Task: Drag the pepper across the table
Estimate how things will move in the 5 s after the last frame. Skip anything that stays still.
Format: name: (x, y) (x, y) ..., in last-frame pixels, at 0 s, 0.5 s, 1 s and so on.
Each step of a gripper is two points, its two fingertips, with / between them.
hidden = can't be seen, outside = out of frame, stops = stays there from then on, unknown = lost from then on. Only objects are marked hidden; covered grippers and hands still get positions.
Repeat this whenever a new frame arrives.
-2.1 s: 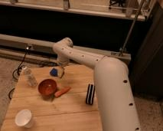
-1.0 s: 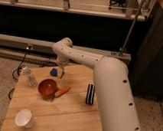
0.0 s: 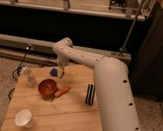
orange toy carrot: (62, 92) (62, 92) (62, 92) (62, 92) (62, 92) (62, 92) (62, 92) (62, 92) (62, 92) (65, 91) (70, 89)
robot's right gripper: (65, 65)/(59, 77) (65, 65)/(59, 77) (65, 65)/(59, 77) (65, 65)/(59, 77) (63, 67)/(58, 80) (62, 75)/(59, 89) (63, 80)/(60, 95) (60, 85)/(57, 101) (59, 88)/(57, 100) (59, 92)/(59, 95) (67, 88)/(66, 91)

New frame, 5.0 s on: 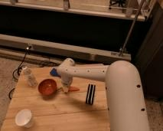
orange toy carrot: (70, 89) (73, 88) (75, 87) (76, 84) (78, 81) (80, 78) (82, 75) (81, 74) (77, 77) (72, 83) (69, 89)
robot's right gripper: (67, 88)/(66, 91) (72, 85)/(71, 88) (76, 82)/(74, 85) (78, 79)/(77, 82) (78, 75)/(77, 78) (79, 74)/(78, 77) (81, 73)/(80, 76) (80, 72)/(78, 75) (75, 75)/(74, 77) (69, 82)/(68, 84) (67, 88)/(65, 91)

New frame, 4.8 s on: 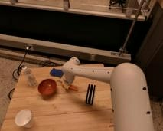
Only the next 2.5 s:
orange toy carrot: (70, 87) (68, 93) (68, 98) (66, 101) (64, 104) (62, 106)
robot's right gripper: (67, 85)/(66, 88) (66, 91)/(65, 94) (66, 95)/(64, 99) (63, 99)/(62, 103) (61, 102)/(60, 106) (59, 105)/(57, 109)

